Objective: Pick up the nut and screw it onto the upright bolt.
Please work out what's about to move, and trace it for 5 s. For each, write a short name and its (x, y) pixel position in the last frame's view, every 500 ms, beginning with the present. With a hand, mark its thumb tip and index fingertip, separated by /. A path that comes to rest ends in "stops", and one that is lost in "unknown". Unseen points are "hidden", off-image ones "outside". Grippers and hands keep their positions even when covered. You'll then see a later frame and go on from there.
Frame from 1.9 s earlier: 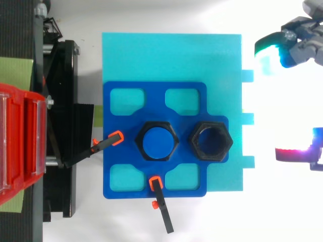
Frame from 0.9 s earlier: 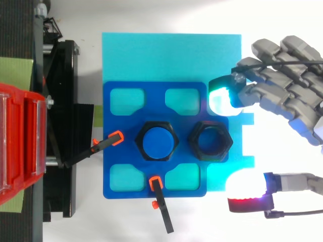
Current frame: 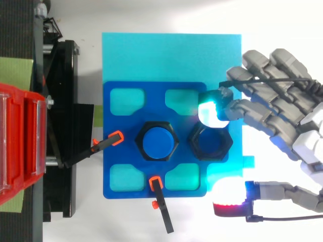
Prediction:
black hex nut: (211, 141) (210, 145) (209, 148) (209, 149) (209, 149) (209, 148) (206, 143) (204, 138) (204, 137) (204, 135) (203, 134)
five-fingered robot hand: (217, 193)/(207, 119) (216, 188)/(208, 117) (214, 183)/(208, 114) (213, 181)/(207, 114) (213, 181)/(205, 114) (212, 179)/(205, 114) (211, 172)/(211, 112) (211, 166)/(213, 108) (211, 165)/(212, 107) (212, 163)/(211, 108) (213, 161)/(211, 108)

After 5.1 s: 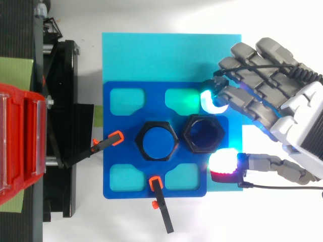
black hex nut: (203, 134) (203, 134) (203, 133) (203, 132) (205, 133) (207, 132) (210, 133) (229, 124) (216, 113) (176, 105) (166, 122)
five-fingered robot hand: (213, 161)/(210, 108) (213, 165)/(211, 106) (211, 165)/(210, 106) (210, 162)/(212, 107) (210, 163)/(215, 109) (211, 162)/(219, 109) (214, 164)/(224, 109) (233, 156)/(245, 98) (222, 150)/(236, 81) (184, 150)/(201, 68) (173, 162)/(185, 87)

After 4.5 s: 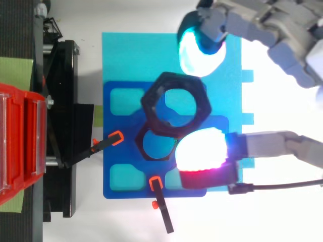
black hex nut: (176, 105) (166, 122) (158, 136) (158, 138) (158, 141) (157, 144) (158, 146) (159, 144) stops
five-fingered robot hand: (184, 150)/(201, 68) (173, 162)/(185, 87) (165, 172)/(173, 104) (166, 169)/(175, 108) (167, 166)/(176, 113) (168, 166)/(176, 114) (170, 166)/(177, 114) (171, 164)/(179, 112) (163, 162)/(161, 95) (148, 186)/(131, 96) (144, 210)/(123, 113)

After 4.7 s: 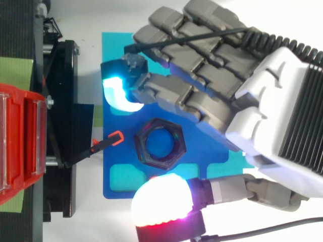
five-fingered robot hand: (141, 203)/(118, 102) (146, 215)/(127, 121) (150, 227)/(136, 139) (149, 231)/(132, 141) (144, 237)/(123, 146) (138, 237)/(116, 151) (134, 225)/(117, 146) (135, 211)/(121, 138) (133, 184)/(130, 119) (132, 177)/(118, 102) (121, 213)/(98, 125)

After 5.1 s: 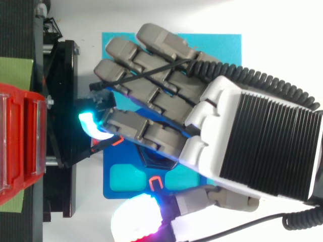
five-fingered robot hand: (119, 222)/(93, 132) (123, 241)/(96, 153) (134, 241)/(102, 170) (144, 239)/(110, 179) (149, 217)/(123, 154) (159, 179)/(135, 122) (162, 170)/(131, 112) (158, 190)/(116, 125) (154, 221)/(107, 153) (160, 212)/(116, 149) (163, 197)/(127, 140)

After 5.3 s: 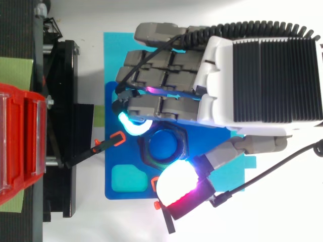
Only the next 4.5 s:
five-fingered robot hand: (163, 183)/(135, 129) (165, 174)/(153, 123) (163, 192)/(139, 138) (162, 209)/(125, 153) (160, 227)/(112, 168) (162, 210)/(119, 156) (164, 194)/(126, 144) (166, 178)/(134, 133) (170, 167)/(147, 122) (174, 158)/(158, 113)

